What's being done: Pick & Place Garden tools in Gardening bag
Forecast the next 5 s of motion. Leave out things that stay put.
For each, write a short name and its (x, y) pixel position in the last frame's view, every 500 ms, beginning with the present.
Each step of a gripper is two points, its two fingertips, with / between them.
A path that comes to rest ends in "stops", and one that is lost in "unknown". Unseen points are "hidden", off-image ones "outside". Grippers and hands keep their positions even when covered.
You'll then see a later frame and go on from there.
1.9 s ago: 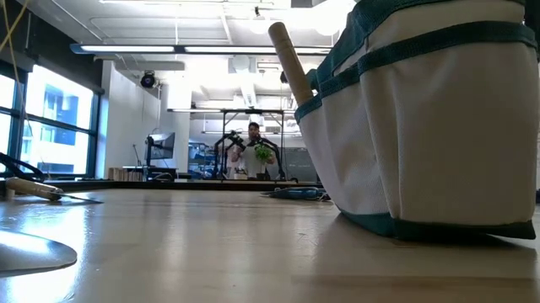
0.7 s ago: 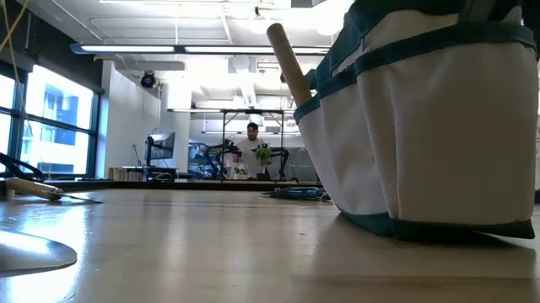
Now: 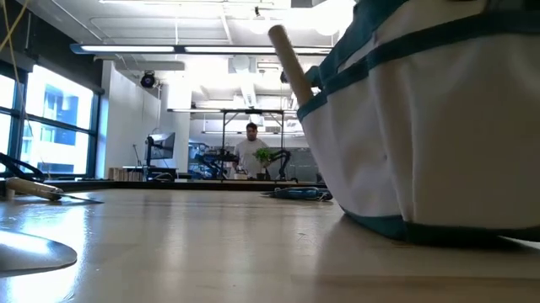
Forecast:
white canvas garden bag with green trim: (435, 109) (419, 115) (410, 119) (409, 120) (409, 120) (409, 120) (409, 120) (409, 120) (409, 120) (409, 120) (399, 126)
green-handled pruning shears: (510, 2) (468, 19) (443, 29) (440, 31) (439, 32) (439, 32) (439, 32) (439, 32) (439, 32) (437, 32) (409, 44)
wooden-handled garden tool: (310, 107) (311, 118) (312, 125) stops

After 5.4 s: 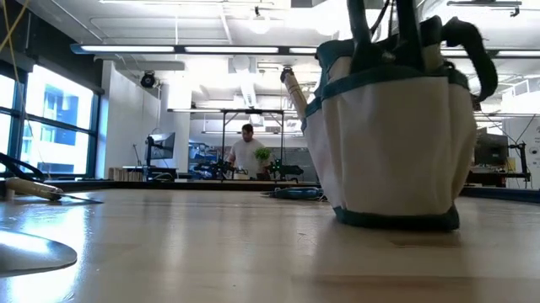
white canvas garden bag with green trim: (391, 130) (375, 136) (373, 138) stops
green-handled pruning shears: (386, 54) (360, 75) (357, 78) (354, 81) stops
robot's left gripper: outside outside outside outside outside outside (119, 16)/outside outside outside outside outside
robot's right gripper: outside (369, 32)/(369, 32) (365, 45)/(365, 45) (364, 63)/(364, 63) (391, 17)/(391, 17) outside outside outside outside outside outside

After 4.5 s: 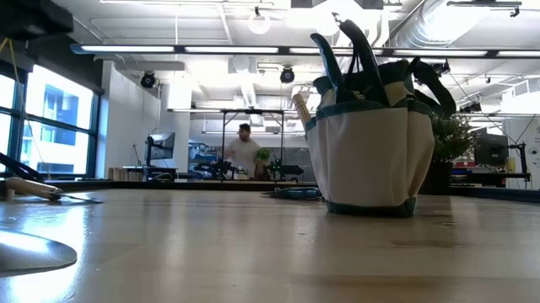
metal trowel with wooden handle: (24, 251) (24, 251) (22, 231) (21, 211) (20, 199) (148, 2) (153, 17) hidden hidden hidden hidden
robot's left gripper: outside outside outside outside outside outside (98, 40)/(88, 37) outside outside outside outside

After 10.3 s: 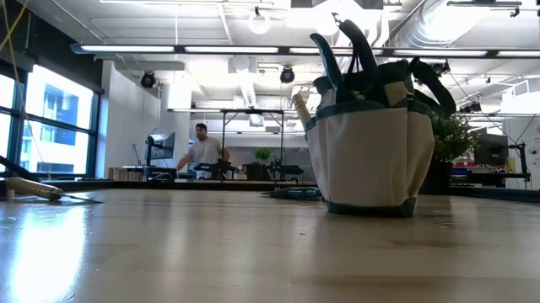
metal trowel with wooden handle: hidden (448, 17) (423, 45) (425, 61) (414, 70) (402, 86) (407, 103) (399, 109) (397, 113) (395, 120) (396, 118)
robot's right gripper: outside outside outside outside outside (384, 29)/(379, 33) (384, 45)/(379, 49) (374, 54)/(370, 58) (374, 55)/(370, 58) (368, 65)/(364, 68) (376, 67)/(371, 71)

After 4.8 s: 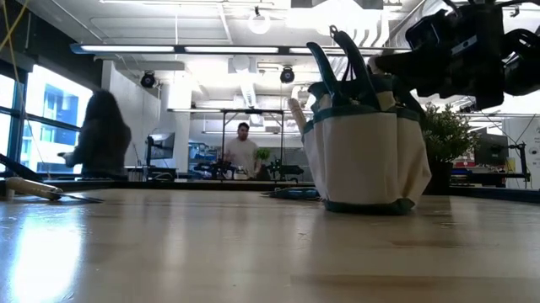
white canvas garden bag with green trim: (366, 146) (365, 146) (363, 146) (377, 145) (394, 144) (408, 144) (421, 145) (426, 147) (425, 149) (429, 149) (435, 149)
green-handled pruning shears: (348, 92) (349, 94) (349, 97) (349, 101) (349, 105) (356, 108) (374, 109) (383, 112) (382, 116) (373, 116) (369, 117)
wooden-handled garden tool: (309, 142) (307, 143) (305, 145) hidden hidden hidden (371, 148) (369, 148) (368, 148) hidden hidden
metal trowel with wooden handle: (397, 120) (394, 116) (392, 113) (408, 108) (429, 104) (445, 101) (458, 103) (464, 111) (464, 121) (468, 127) (472, 122)
robot's right gripper: (372, 66)/(368, 69) (378, 65)/(365, 80) (368, 69)/(360, 79) (380, 77)/(376, 82) (412, 51)/(405, 57) (412, 53)/(409, 59) (438, 51)/(436, 55) (437, 68)/(437, 70) (436, 78)/(438, 80) (434, 88)/(434, 90) (440, 85)/(437, 90)

